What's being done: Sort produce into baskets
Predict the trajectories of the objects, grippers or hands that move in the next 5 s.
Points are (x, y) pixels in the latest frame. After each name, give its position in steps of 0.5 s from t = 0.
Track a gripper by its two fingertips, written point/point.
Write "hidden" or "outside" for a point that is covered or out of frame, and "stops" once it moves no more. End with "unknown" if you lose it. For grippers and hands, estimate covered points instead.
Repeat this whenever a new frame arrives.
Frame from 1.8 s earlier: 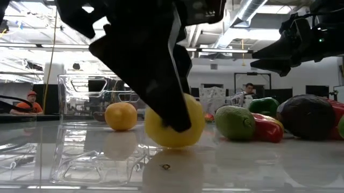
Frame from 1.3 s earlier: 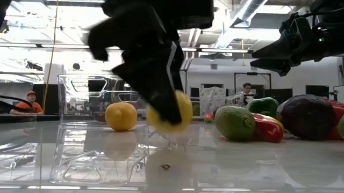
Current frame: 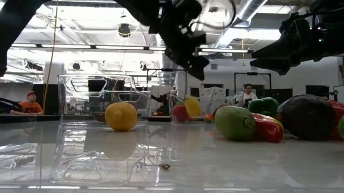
yellow lemon: (192, 107) (196, 115) stops
green bell pepper: (264, 110) (264, 110) (264, 110) (264, 110) (264, 110) (264, 110) (264, 110) (257, 103) (227, 74) (187, 67) (148, 59)
robot's left gripper: (190, 70)/(203, 80) (219, 70)/(232, 62) (228, 77)/(253, 62) (210, 50)/(229, 44) (192, 50)/(203, 50) (204, 54)/(212, 53) (197, 51)/(204, 44) (189, 22)/(193, 2) (176, 9)/outside (161, 41)/(166, 25) (134, 5)/outside
robot's right gripper: (251, 56)/(249, 65) (251, 58)/(250, 66) (251, 55)/(249, 64) (253, 74)/(251, 79) (252, 84)/(250, 85) (257, 93)/(256, 95) (255, 112)/(255, 111) (247, 101)/(249, 103) (222, 59)/(223, 71) (182, 44)/(185, 56) (137, 42)/(144, 53)

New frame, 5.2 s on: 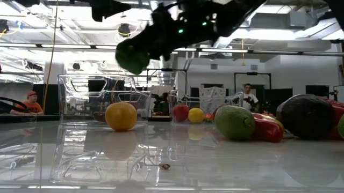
green bell pepper: (132, 56) (119, 90) (103, 109) (103, 109) (103, 109) (103, 109) (103, 109) (103, 109) (103, 109) (97, 109) (93, 110)
reddish sweet potato: hidden hidden hidden hidden hidden hidden (232, 106) (194, 56) (152, 52) (130, 90) (127, 112)
robot's left gripper: (132, 7)/outside (132, 15)/outside (131, 25)/(137, 10) (133, 26)/(140, 10) (135, 24)/(142, 7) (135, 23)/(142, 7) (135, 21)/(142, 6) outside outside outside (140, 5)/outside
robot's right gripper: (124, 46)/(132, 56) (112, 60)/(122, 68) (149, 49)/(154, 59) (199, 77)/(202, 83) (227, 116)/(231, 115) (233, 123)/(236, 122) (213, 107)/(215, 108) (173, 33)/(175, 37) (138, 30)/(143, 34) (114, 50)/(122, 56) (168, 70)/(170, 74)

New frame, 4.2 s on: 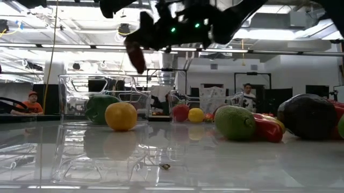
green bell pepper: (103, 109) (92, 109) stops
reddish sweet potato: (135, 57) (127, 112) stops
robot's left gripper: outside (140, 2)/outside (140, 8)/outside (139, 12)/outside (138, 13)/outside (138, 15)/outside (138, 13)/outside (137, 8)/outside (136, 9)/outside (135, 6)/outside (135, 3)/outside
robot's right gripper: (126, 37)/(131, 41) (124, 49)/(130, 55) (193, 81)/(192, 85) (250, 81)/(237, 86) (305, 60)/(284, 72) outside/(333, 72) outside outside outside outside outside

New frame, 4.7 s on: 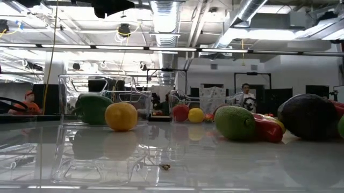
orange carrot: hidden hidden (130, 46) (111, 61) (93, 101) stops
white garlic bulb: hidden hidden hidden hidden hidden hidden hidden hidden hidden (269, 106) (202, 66)
robot's left gripper: (135, 5)/outside (136, 1)/outside outside outside outside outside outside outside outside stops
robot's right gripper: outside (266, 52)/(257, 66) (130, 57)/(133, 62) (113, 72)/(119, 76) (137, 47)/(140, 57) (208, 77)/(205, 83) (266, 104)/(261, 103) (289, 110)/(287, 107) (287, 122)/(287, 115) (277, 114)/(277, 112) (193, 56)/(196, 61)

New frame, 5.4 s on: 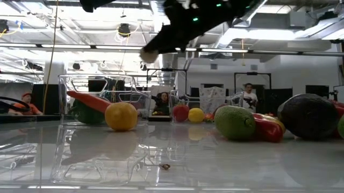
white garlic bulb: (149, 55) (121, 105) stops
dark avocado: (307, 117) (307, 117) (309, 117) (311, 117) (313, 117) (319, 117) (324, 117) (318, 110) (296, 91) (273, 73) (232, 56)
robot's left gripper: outside outside outside outside outside outside outside (123, 3)/outside stops
robot's right gripper: (144, 49)/(148, 53) (142, 59)/(147, 64) (217, 88)/(216, 90) (283, 82)/(265, 87) (292, 117)/(274, 108) (295, 124)/(279, 112) (310, 86)/(295, 85) (310, 115)/(297, 108) (304, 125)/(295, 117) (246, 87)/(239, 74) (169, 36)/(172, 39)

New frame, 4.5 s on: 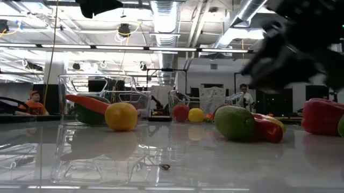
dark avocado: (273, 73) (232, 56) (190, 39) (165, 46) (151, 70) (137, 93) (131, 103) stops
green lime: (343, 127) (343, 127) (343, 127) (343, 127) (343, 127) (343, 127) (343, 127) (343, 127) (343, 127) (318, 104) (239, 60)
robot's left gripper: (123, 4)/outside (123, 4)/outside (123, 3)/outside outside outside outside outside (124, 1)/outside (124, 1)/outside (123, 3)/outside outside
robot's right gripper: (246, 87)/(239, 74) (169, 36)/(172, 39) (163, 16)/(167, 27) (122, 29)/(129, 39) (102, 48)/(113, 55) (171, 57)/(172, 66) (251, 57)/(226, 76) (322, 104)/(270, 106) outside/(300, 134) (331, 135)/(305, 132) (200, 42)/(199, 46)

